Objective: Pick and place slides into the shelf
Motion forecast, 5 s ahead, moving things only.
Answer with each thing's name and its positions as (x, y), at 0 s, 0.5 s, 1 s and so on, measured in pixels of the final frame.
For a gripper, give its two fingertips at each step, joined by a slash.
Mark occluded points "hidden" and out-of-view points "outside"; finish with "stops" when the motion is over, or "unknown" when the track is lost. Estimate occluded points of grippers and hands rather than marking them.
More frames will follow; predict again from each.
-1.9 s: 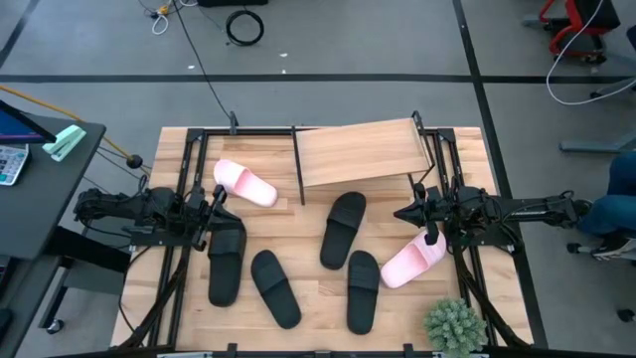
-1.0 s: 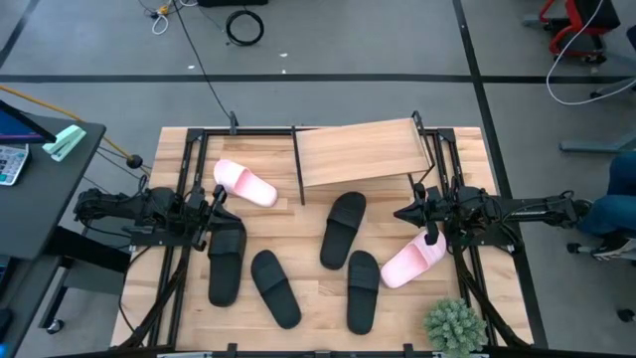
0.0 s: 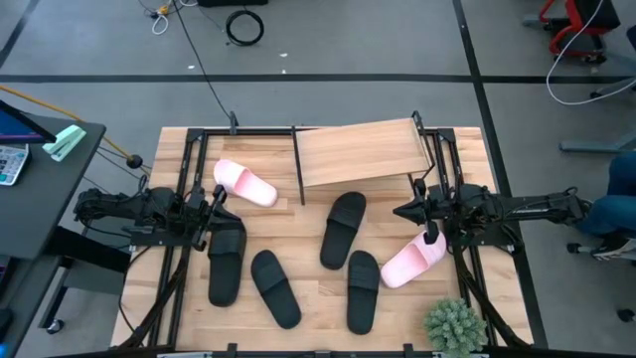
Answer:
robot's left gripper: (241, 221)/(240, 223) (241, 221)/(240, 223) (241, 217)/(241, 219) (244, 184)/(244, 185) (295, 180)/(295, 181) (317, 196)/(317, 196) (305, 177)/(305, 177) (305, 174)/(305, 174) (296, 192)/(296, 193) (267, 185)/(269, 187) (238, 166)/(248, 173)
robot's right gripper: (393, 212)/(393, 211) (393, 212)/(393, 211) (394, 209)/(394, 208) (406, 194)/(406, 194) (395, 187)/(395, 186) (388, 192)/(388, 191) (388, 192)/(388, 191) (388, 193)/(388, 192) (386, 209)/(386, 208) stops

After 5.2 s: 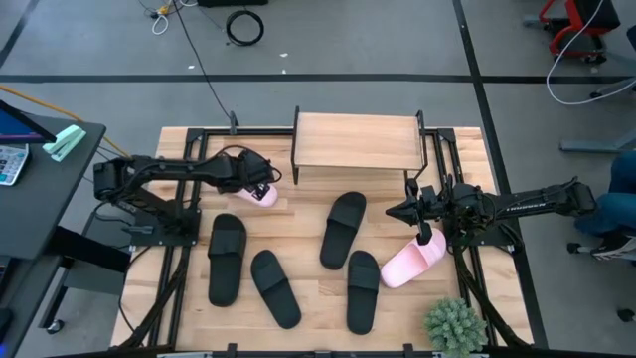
pink slide: (244, 183) (244, 183) (246, 181) (254, 172) (284, 154) (306, 141) (314, 131) stops
robot's left gripper: (244, 170)/(253, 177) (234, 173)/(243, 180) (233, 170)/(234, 171) (253, 166)/(254, 166) (281, 133)/(281, 134) (314, 117)/(314, 117) (310, 114)/(311, 115) (310, 115)/(312, 121) (310, 116)/(313, 130) (297, 118)/(303, 133) (264, 124)/(271, 137)
robot's right gripper: (386, 212)/(385, 211) (386, 212)/(385, 211) (385, 212)/(385, 211) (385, 212)/(385, 211) (385, 211)/(385, 211) (385, 211)/(385, 211) (385, 211)/(385, 211) (385, 211)/(385, 211) (387, 215)/(386, 213) (367, 237)/(366, 232) (401, 258)/(404, 255)

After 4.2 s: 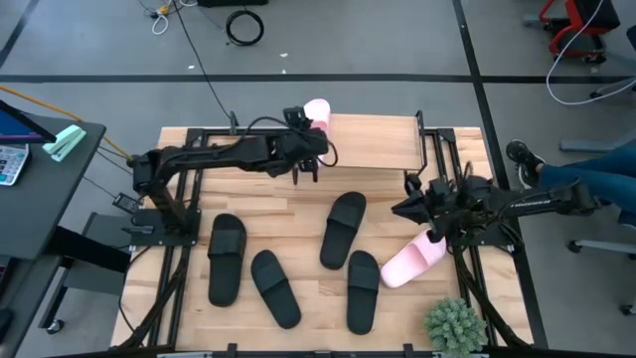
pink slide: (414, 258) (414, 258) (414, 258) (414, 258) (414, 258) (414, 256) (405, 256) (382, 211) (363, 149) (354, 133) (345, 131)
robot's left gripper: (312, 120)/(316, 135) (279, 116)/(286, 131) (260, 128)/(268, 140) (261, 129)/(268, 141) (261, 129)/(268, 141) (262, 129)/(268, 141) (262, 129)/(268, 141) (263, 128)/(269, 140) stops
robot's right gripper: (392, 212)/(391, 210) (362, 258)/(362, 253) (418, 258)/(421, 255) (418, 252)/(422, 248) (419, 251)/(426, 243) (425, 241)/(432, 234) (420, 243)/(421, 242) (386, 188)/(386, 188) (368, 130)/(368, 129) (354, 115)/(354, 115) (345, 114)/(346, 113)

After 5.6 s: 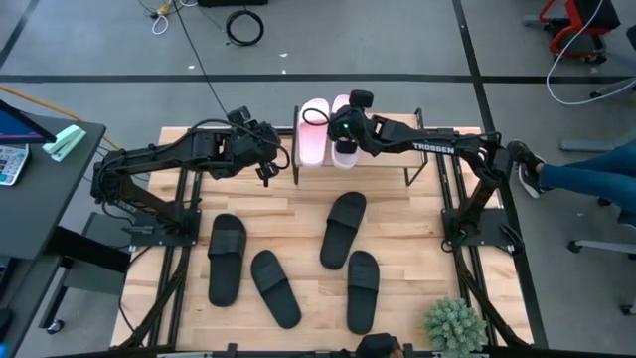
robot's left gripper: (267, 127)/(273, 138) (267, 127)/(273, 138) (267, 127)/(273, 138) (267, 127)/(273, 138) (267, 127)/(273, 138) (267, 127)/(273, 138) (276, 148)/(281, 160) (273, 197)/(277, 209) (276, 254)/(276, 268) (275, 278)/(277, 295) (286, 278)/(290, 294)
robot's right gripper: (344, 116)/(345, 109) (349, 127)/(352, 117) (367, 125)/(367, 125) (374, 130)/(375, 130) (363, 127)/(363, 127) (357, 125)/(357, 125) (375, 137)/(375, 137) (369, 159)/(369, 159) (369, 175)/(369, 174) (363, 187)/(363, 187) (361, 195)/(361, 195)

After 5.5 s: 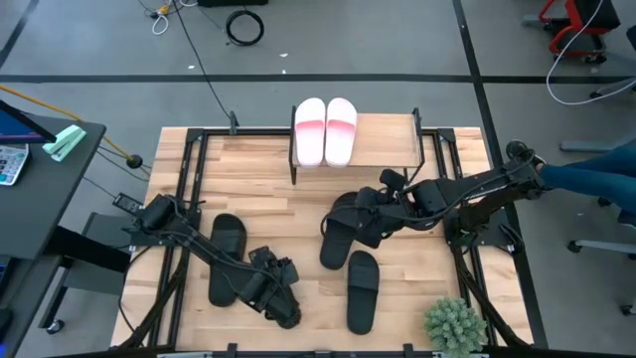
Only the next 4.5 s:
black slide: (275, 288) (273, 282) (271, 279) (280, 289) (303, 284) (356, 193) (368, 142) (378, 143) (379, 140) (372, 134)
robot's left gripper: (275, 273)/(280, 286) (270, 271)/(274, 284) (268, 265)/(269, 268) (274, 275)/(274, 275) (305, 260)/(305, 260) (351, 176)/(351, 176) (364, 127)/(364, 127) (376, 129)/(376, 129) (368, 118)/(368, 119) (367, 117)/(369, 122)
robot's right gripper: (361, 205)/(361, 204) (361, 209)/(362, 209) (361, 206)/(361, 206) (372, 239)/(372, 239) (395, 267)/(395, 266) (390, 259)/(390, 259) (394, 268)/(394, 268) stops

